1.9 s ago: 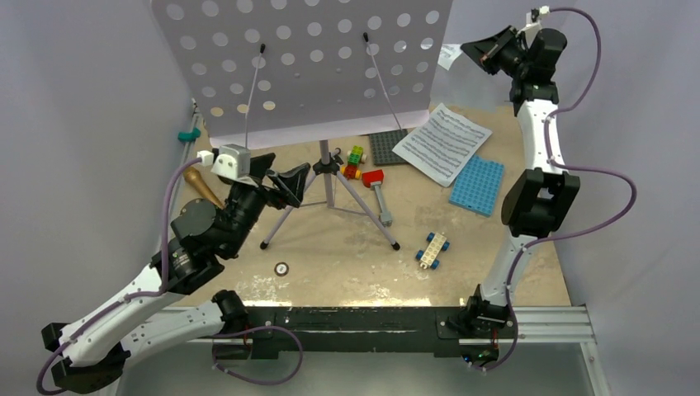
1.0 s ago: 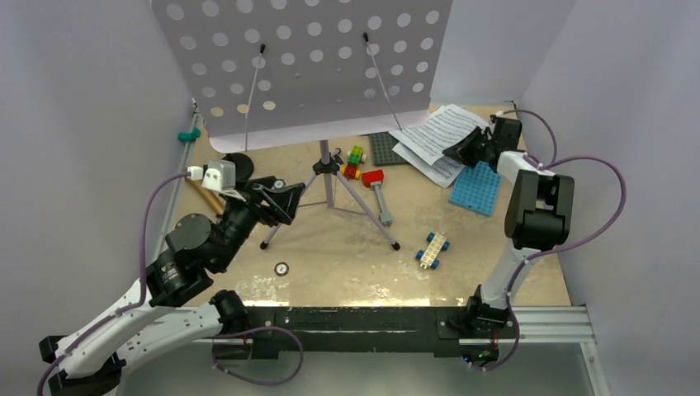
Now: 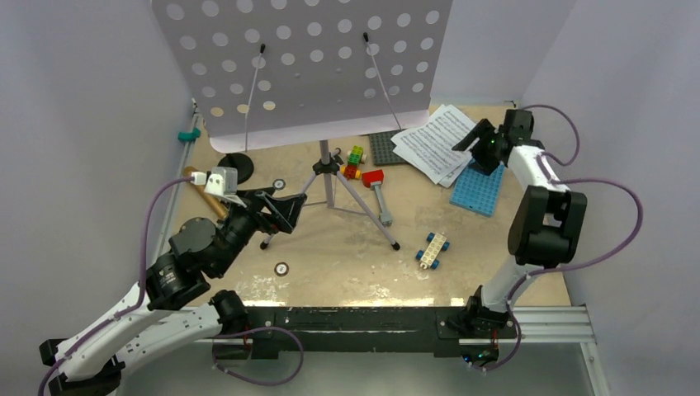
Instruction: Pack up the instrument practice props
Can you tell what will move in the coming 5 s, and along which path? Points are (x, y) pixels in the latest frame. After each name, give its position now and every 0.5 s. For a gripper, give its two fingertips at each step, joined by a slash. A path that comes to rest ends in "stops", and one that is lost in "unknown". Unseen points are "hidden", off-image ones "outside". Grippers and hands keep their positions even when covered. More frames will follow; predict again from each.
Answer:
perforated tripod music stand: (312, 93) (312, 93) (312, 93) (312, 93) (312, 93) (312, 93) (313, 93) (311, 94) (310, 102) (303, 102) (299, 103)
robot's left gripper: (276, 188)/(305, 193) (264, 197)/(293, 199) (251, 208)/(283, 205) (271, 204)/(302, 206) (309, 162)/(340, 181) (320, 134)/(344, 142) (320, 119)/(332, 121) (322, 119)/(330, 121) (322, 128)/(328, 132) (317, 127)/(322, 131) (314, 129)/(319, 134)
robot's right gripper: (455, 148)/(470, 164) (442, 133)/(463, 141) (408, 209)/(431, 206) (393, 219)/(414, 213) (391, 221)/(411, 214) (388, 224)/(408, 217) (388, 223)/(407, 215) (385, 221)/(404, 213) (368, 193)/(384, 191) (357, 188)/(369, 187) (340, 217)/(355, 209)

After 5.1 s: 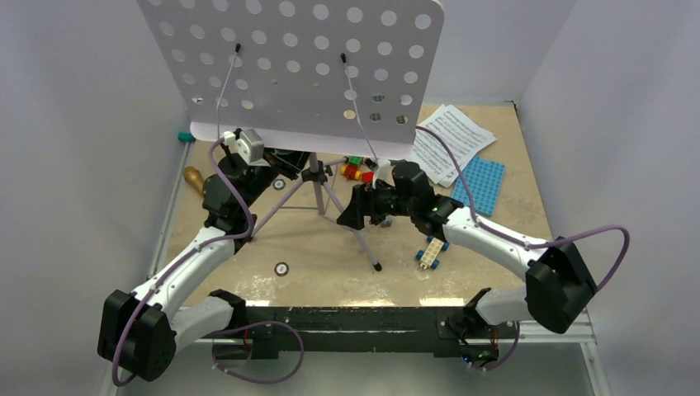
perforated tripod music stand: (299, 103) (285, 109) (286, 108) (295, 105) (290, 106) (284, 107) (279, 109) (278, 112) stops
robot's left gripper: (313, 130)/(318, 134) (300, 136)/(308, 143) (288, 138)/(313, 155) (298, 141)/(327, 154) (314, 133)/(322, 136) (312, 135)/(319, 137) (307, 140)/(313, 143) stops
robot's right gripper: (338, 220)/(354, 211) (332, 228)/(338, 225) (332, 227)/(337, 224) (335, 222)/(341, 221) (332, 222)/(338, 221) (336, 223)/(352, 219) (343, 209)/(355, 206) (315, 174)/(323, 175) (315, 176)/(317, 177) stops

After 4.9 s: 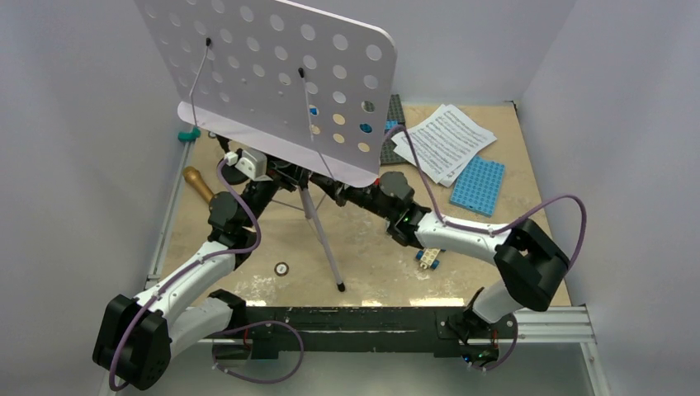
robot's right gripper: (312, 177)/(312, 177) (318, 191)/(331, 176) (331, 195)/(347, 188) (315, 173)/(321, 186) (315, 172)/(321, 185) (318, 178)/(318, 178) (325, 176)/(332, 185) (319, 171)/(325, 181) (316, 174)/(321, 180) (310, 177)/(318, 187) (310, 185)/(315, 192)

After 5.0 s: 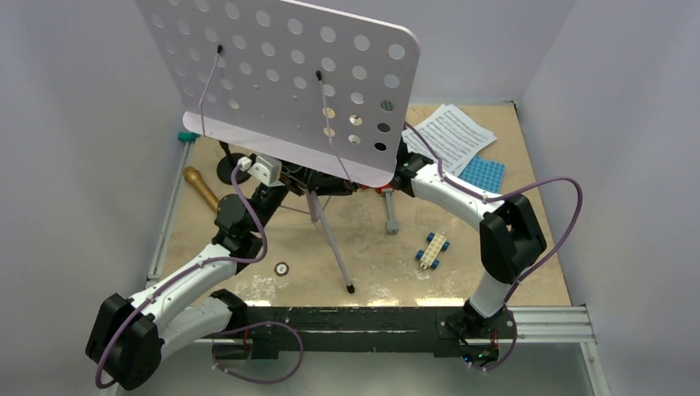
robot's right gripper: (310, 185)/(315, 192) (313, 186)/(317, 190) (326, 172)/(335, 169) (318, 175)/(326, 182) (320, 177)/(322, 179) (321, 175)/(321, 175) (329, 183)/(340, 179) (322, 183)/(328, 182) (324, 182)/(324, 182) (326, 182)/(327, 182) (335, 187)/(357, 165)

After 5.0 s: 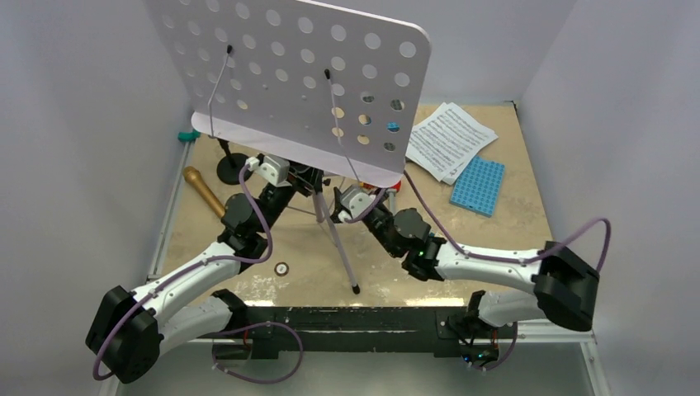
perforated tripod music stand: (295, 115) (281, 99) (288, 106) (287, 109) (286, 112) (287, 116) (286, 117) (279, 115) (274, 114) stops
robot's left gripper: (318, 148)/(323, 151) (312, 143)/(318, 146) (315, 147)/(321, 150) (315, 149)/(320, 152) (314, 150)/(320, 153) (313, 150)/(319, 154) (315, 153)/(321, 157) (309, 152)/(326, 163) (293, 140)/(312, 151) (290, 139)/(310, 150) (301, 135)/(307, 138)
robot's right gripper: (334, 187)/(358, 164) (327, 206)/(347, 190) (334, 197)/(349, 197) (321, 174)/(330, 181) (320, 182)/(324, 185) (321, 184)/(322, 184) (326, 191)/(339, 180) (330, 198)/(345, 190) stops

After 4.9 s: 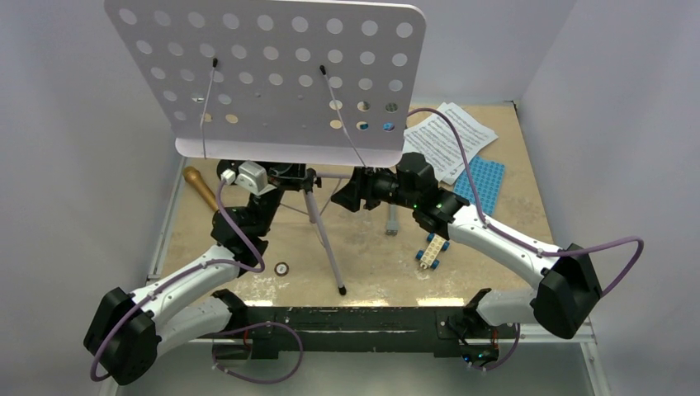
perforated tripod music stand: (276, 114) (264, 125) (268, 122) (271, 118) (268, 123) (277, 125) (286, 127) (291, 131) stops
robot's left gripper: (300, 135)/(307, 139) (294, 142)/(300, 145) (292, 147)/(299, 150) (300, 142)/(307, 144) (298, 147)/(304, 149) (306, 150)/(312, 153) (307, 160)/(313, 164) (312, 167)/(322, 173) (306, 170)/(323, 180) (298, 177)/(322, 192) (283, 200)/(307, 212)
robot's right gripper: (332, 197)/(346, 191) (330, 200)/(343, 193) (330, 199)/(341, 184) (319, 183)/(329, 166) (325, 195)/(334, 176) (362, 217)/(373, 196) (352, 209)/(364, 190) (350, 201)/(363, 181) (353, 199)/(368, 177) (364, 187)/(377, 166) (350, 161)/(356, 138)

